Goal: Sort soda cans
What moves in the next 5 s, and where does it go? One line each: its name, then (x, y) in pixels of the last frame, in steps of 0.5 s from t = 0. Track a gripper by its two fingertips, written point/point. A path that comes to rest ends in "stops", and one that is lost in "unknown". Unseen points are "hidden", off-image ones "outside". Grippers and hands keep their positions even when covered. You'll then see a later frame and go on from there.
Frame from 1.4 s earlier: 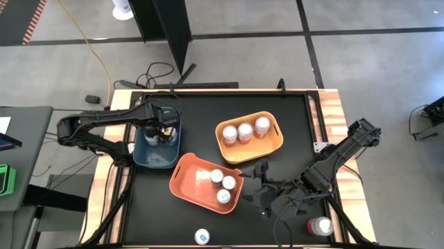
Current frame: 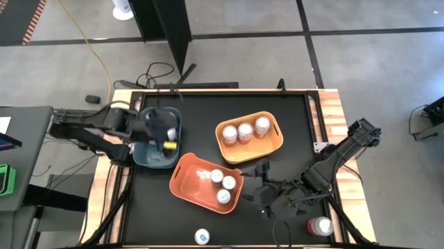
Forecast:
small silver-topped can with blue mark: (202, 237) (202, 237) (202, 237) (202, 237) (202, 237) (202, 237) (202, 237) (202, 236) (202, 235) (200, 222) (204, 197)
left gripper: (174, 124)/(173, 143) (184, 165)/(178, 183) (193, 205)/(183, 223) (200, 222)/(187, 240) (205, 223)/(191, 241) (208, 225)/(194, 242) (209, 227)/(195, 243) (209, 228)/(197, 243) (207, 229)/(198, 241) (206, 216)/(197, 229) (210, 191)/(202, 205)

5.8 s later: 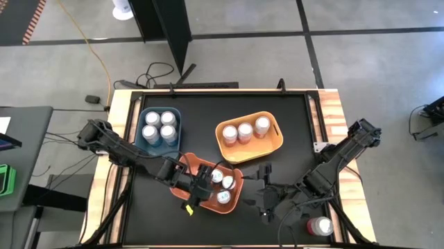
left gripper: (212, 185)/(206, 198) (213, 185)/(207, 199) (214, 185)/(208, 199) (215, 183)/(209, 198) (215, 176)/(209, 193) (212, 167)/(210, 185) (212, 166)/(209, 184) (212, 162)/(210, 180) stops
right gripper: (243, 201)/(241, 178) (243, 201)/(241, 178) (243, 201)/(241, 178) (243, 201)/(241, 178) (244, 200)/(242, 177) (255, 200)/(254, 180) (280, 213)/(279, 197) (307, 228)/(310, 209) (313, 234)/(319, 214) (311, 233)/(317, 216) (307, 230)/(312, 215)

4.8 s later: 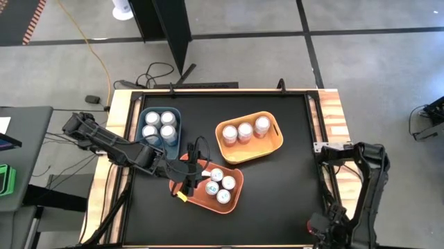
red soda can: (320, 226) (310, 219) (300, 212) (284, 187) (265, 143) (267, 138) hidden hidden hidden hidden hidden
left gripper: (212, 160)/(210, 177) (212, 160)/(210, 177) (212, 160)/(210, 177) (210, 160)/(208, 177) (205, 161)/(203, 178) (202, 163)/(200, 180) stops
right gripper: (311, 232)/(316, 218) (301, 226)/(305, 211) (292, 219)/(293, 204) (278, 194)/(278, 179) (264, 151)/(262, 137) (267, 147)/(264, 133) stops

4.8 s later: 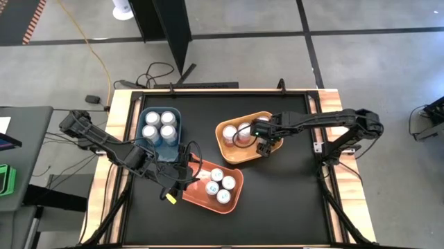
red soda can: hidden (265, 140) (265, 140) (265, 140) (265, 140) (265, 140) (263, 138) (260, 133) (255, 126) (253, 120) (253, 119)
yellow plastic bin: (249, 137) (249, 137) (249, 137) (249, 137) (249, 137) (249, 137) (248, 136) (245, 132) (240, 126) (237, 120) (237, 119)
red soda can: (230, 136) (230, 136) (230, 136) (230, 136) (230, 136) (230, 136) (228, 135) (225, 131) (221, 125) (219, 120) (219, 119)
red soda can: (245, 133) (245, 133) (245, 133) (245, 133) (245, 133) (245, 133) (243, 131) (240, 128) (236, 121) (234, 116) (233, 115)
red soda can: (262, 127) hidden (262, 127) (262, 127) (262, 127) (262, 127) (259, 124) (256, 121) (252, 114) (249, 108) (248, 107)
left gripper: (202, 163)/(200, 180) (202, 163)/(200, 180) (201, 162)/(199, 179) (201, 161)/(198, 178) (201, 160)/(199, 176) (202, 156)/(200, 173) (203, 156)/(201, 172) (203, 155)/(201, 171) (203, 154)/(201, 170) (203, 153)/(202, 169) (206, 147)/(205, 162)
right gripper: (266, 147)/(263, 133) (267, 149)/(262, 131) (264, 151)/(259, 134) (262, 168)/(257, 154) (263, 170)/(260, 165) (263, 162)/(262, 160) (257, 160)/(255, 158) (250, 158)/(248, 156) (244, 151)/(243, 149) (239, 146)/(239, 143) (239, 146)/(238, 143)

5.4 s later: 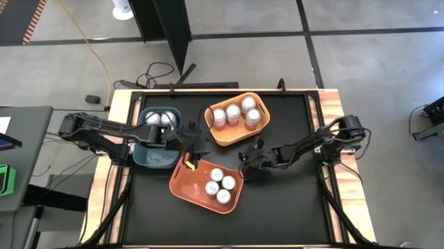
coral plastic bin: (207, 183) (207, 183) (207, 183) (207, 183) (207, 183) (207, 183) (207, 183) (207, 183) (207, 183) (208, 182) (215, 179)
red soda can: (219, 119) (219, 119) (219, 119) (219, 116) (220, 111) (220, 107) stops
left gripper: (211, 140)/(210, 153) (212, 135)/(211, 142) (214, 133)/(214, 137) (216, 134)/(216, 137) (215, 129)/(215, 132) (212, 126)/(212, 129) (206, 133)/(206, 136) (194, 151)/(193, 153) (175, 177)/(173, 179) (177, 188)/(175, 190) (191, 187)/(190, 189)
right gripper: (241, 150)/(241, 147) (250, 145)/(249, 143) (255, 142)/(255, 139) (255, 141)/(255, 139) (253, 141)/(253, 139) (251, 141)/(252, 139) (251, 141)/(252, 139) (250, 149)/(250, 147) (249, 167)/(249, 165) (251, 176)/(251, 174) (252, 181)/(252, 178)

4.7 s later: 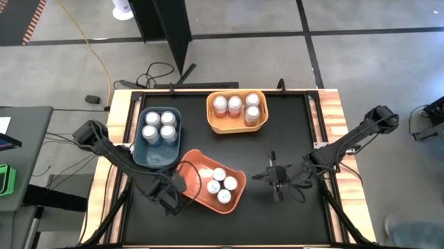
small silver-topped can with blue mark: (214, 187) (219, 184) (223, 181) (228, 178) (228, 178) (228, 178) (228, 178) (228, 177) (228, 173) stops
coral plastic bin: (210, 181) (218, 177) (223, 174) (230, 172) (231, 172) (231, 172) (231, 172) (231, 171) (230, 167) stops
small silver-topped can: (219, 176) (228, 175) (234, 174) (240, 174) (241, 174) (241, 174) (241, 174) (241, 172) (240, 168) stops
small silver-topped can: (230, 185) (235, 187) (238, 187) (241, 189) (241, 189) (241, 189) (241, 189) (242, 187) (244, 182) stops
small silver-topped can: (224, 197) (225, 196) (225, 194) (228, 193) (228, 193) (228, 193) (228, 193) (229, 191) (231, 187) stops
left gripper: (182, 190)/(180, 192) (197, 185)/(196, 187) (205, 178)/(205, 181) (212, 175)/(211, 178) (212, 176)/(212, 178) (212, 183)/(211, 186) (213, 194)/(211, 197) (215, 197)/(214, 200) stops
right gripper: (252, 178)/(252, 176) (253, 182)/(253, 180) (254, 183)/(254, 181) (255, 183)/(255, 181) (264, 194)/(264, 192) (266, 206)/(265, 204) (253, 209)/(252, 207) (247, 204)/(247, 202) (250, 198)/(250, 196) (249, 196)/(250, 193) (248, 195)/(249, 193)

